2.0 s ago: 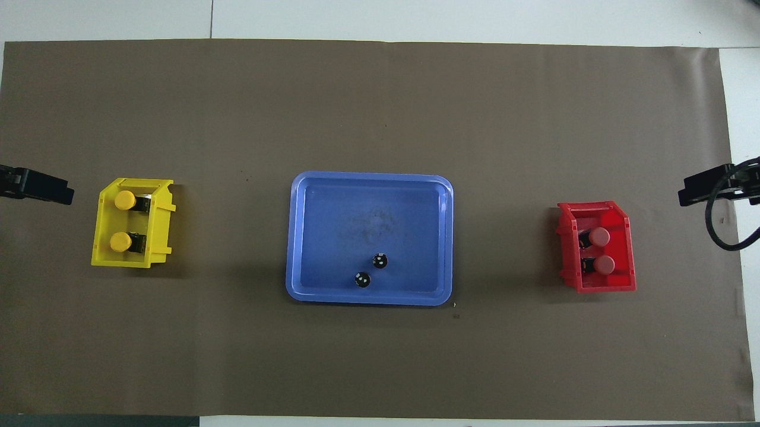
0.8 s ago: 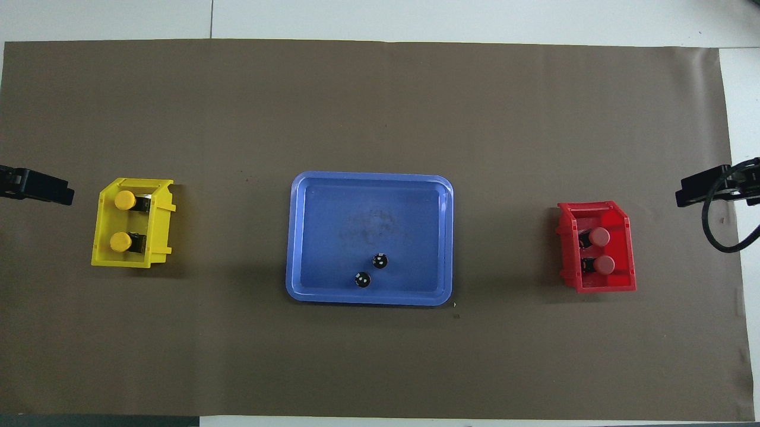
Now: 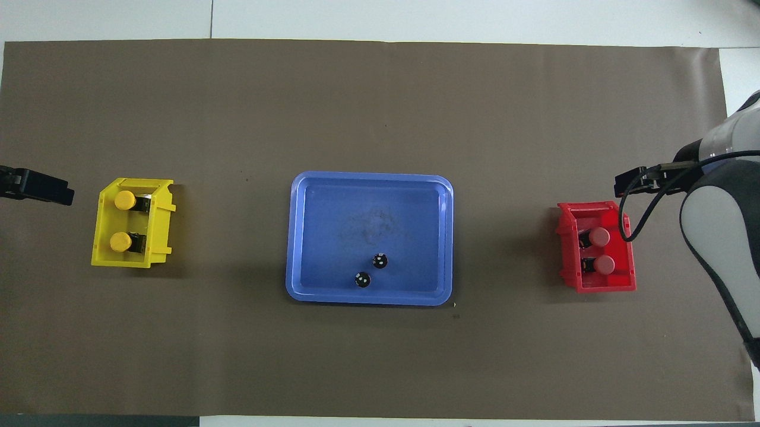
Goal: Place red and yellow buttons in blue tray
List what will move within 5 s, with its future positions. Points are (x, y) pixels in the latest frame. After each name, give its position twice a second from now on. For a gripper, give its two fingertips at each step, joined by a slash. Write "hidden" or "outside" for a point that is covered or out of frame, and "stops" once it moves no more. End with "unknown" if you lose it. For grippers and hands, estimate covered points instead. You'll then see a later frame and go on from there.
red button: (596, 237) (596, 237) (596, 237) (596, 237) (596, 237) (597, 237) (609, 223) (569, 186) (422, 200) hidden hidden
robot's left gripper: (63, 195)/outside (63, 195)/outside (64, 196)/outside (65, 196)/outside (64, 196)/outside (74, 199)/(11, 192) (90, 209)/(34, 203) (113, 223)/(66, 218) (122, 230)/(85, 227) (128, 237)/(92, 235) (133, 236)/(98, 236)
robot's right gripper: (672, 186)/(622, 189) (629, 205)/(597, 207) (615, 221)/(587, 223) (612, 225)/(584, 227) (609, 231)/(583, 233) (605, 236)/(585, 239) (612, 231)/(593, 234) (581, 182)/(557, 183) (431, 197)/(409, 196) (397, 210)/(377, 208) (401, 214)/(381, 212)

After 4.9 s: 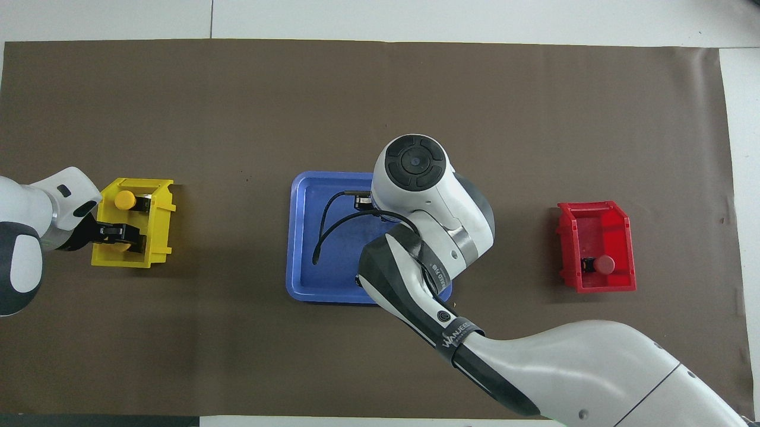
yellow button: (126, 242) (126, 242) (126, 242) (126, 243) (96, 242) (211, 243) (302, 232) (341, 230) (345, 224) (352, 220) (354, 219)
robot's left gripper: (133, 236)/(98, 236) (132, 235)/(99, 235) (134, 235)/(104, 235) (128, 234)/(109, 234) (96, 231)/(73, 232) (217, 230)/(193, 234) (306, 219)/(284, 222) (346, 219)/(326, 221) (351, 212)/(332, 214) (360, 211)/(341, 213) (359, 208)/(340, 210)
robot's right gripper: (400, 213)/(381, 211) (402, 214)/(381, 212) (420, 194)/(385, 190) (548, 174)/(506, 173) (618, 209)/(578, 211) (637, 235)/(604, 237) (627, 251)/(596, 253) (621, 255)/(593, 258) (611, 257)/(584, 261) (615, 261)/(594, 265) (618, 256)/(599, 260)

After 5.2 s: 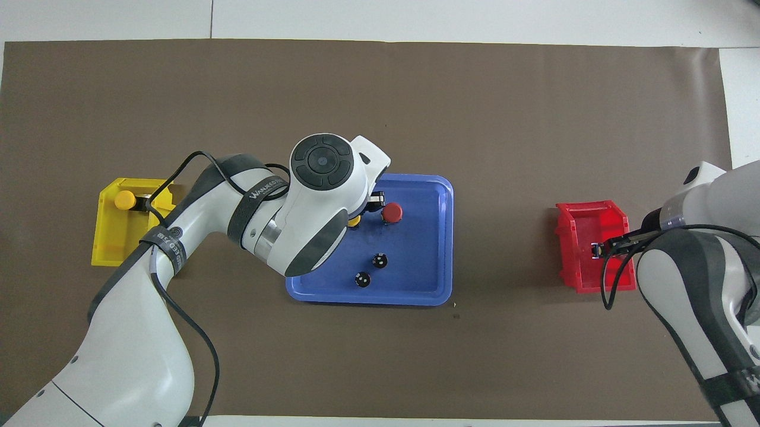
red button: (612, 253) (563, 216) (489, 205) (446, 206) (434, 212) (428, 217) stops
robot's left gripper: (358, 207)/(340, 209) (361, 207)/(335, 210) (343, 199)/(311, 203) (241, 185)/(189, 187) (145, 169)/(94, 173) (117, 174)/(72, 181) (126, 186)/(92, 190) (135, 196)/(104, 199) (141, 193)/(111, 197) (137, 197)/(117, 199) (126, 189)/(103, 191)
robot's right gripper: (627, 248)/(607, 252) (577, 213)/(554, 215) (497, 202)/(475, 200) (455, 204)/(434, 201) (448, 208)/(429, 205) (439, 217)/(420, 213) (442, 217)/(417, 213) (461, 190)/(422, 185) (592, 165)/(533, 157) (716, 178)/(649, 174) outside/(744, 202)

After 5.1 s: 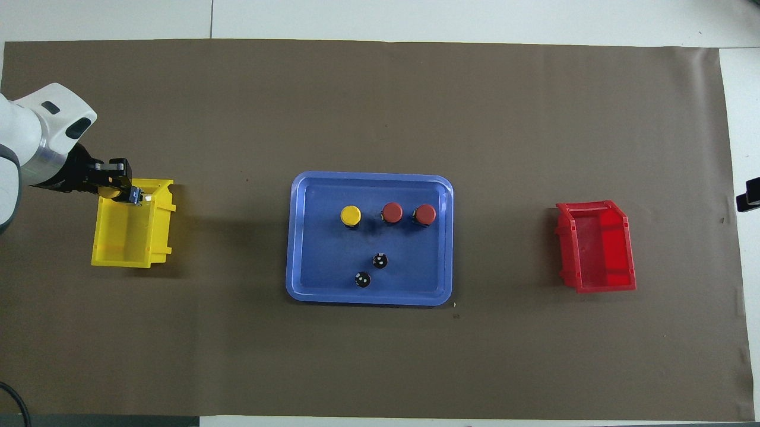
yellow button: (119, 192) (197, 193) (279, 196) (305, 206) (309, 218) (326, 221) stops
robot's left gripper: (124, 184)/(100, 187) (226, 192)/(203, 198) (285, 188)/(264, 192) (311, 199)/(291, 202) (316, 212)/(297, 214) (332, 215)/(313, 217) (331, 214)/(312, 216) (331, 213)/(310, 216) (334, 211)/(299, 216) (302, 200)/(256, 210) (158, 199)/(97, 199)
robot's right gripper: outside/(745, 204) outside/(734, 206) outside/(727, 205) outside/(723, 205) stops

